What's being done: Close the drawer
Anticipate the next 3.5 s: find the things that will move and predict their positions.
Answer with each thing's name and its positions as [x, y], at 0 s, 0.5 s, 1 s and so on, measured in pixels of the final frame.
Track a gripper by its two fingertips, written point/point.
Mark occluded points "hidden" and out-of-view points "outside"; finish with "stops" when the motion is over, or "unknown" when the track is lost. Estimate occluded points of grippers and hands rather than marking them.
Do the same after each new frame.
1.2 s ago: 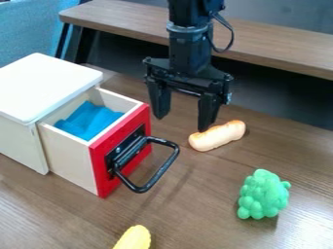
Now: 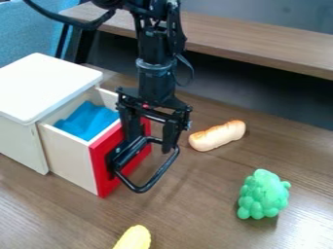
red-fronted wooden drawer with black handle: [98, 139] [90, 136] [81, 132] [72, 128] [63, 124] [54, 120] stops
black robot gripper: [133, 143]/[166, 153] [120, 143]/[153, 155] [108, 144]/[140, 157] [95, 141]/[128, 156] [82, 137]/[115, 152] [70, 133]/[102, 148] [87, 134]/[119, 150] [142, 137]/[177, 154]

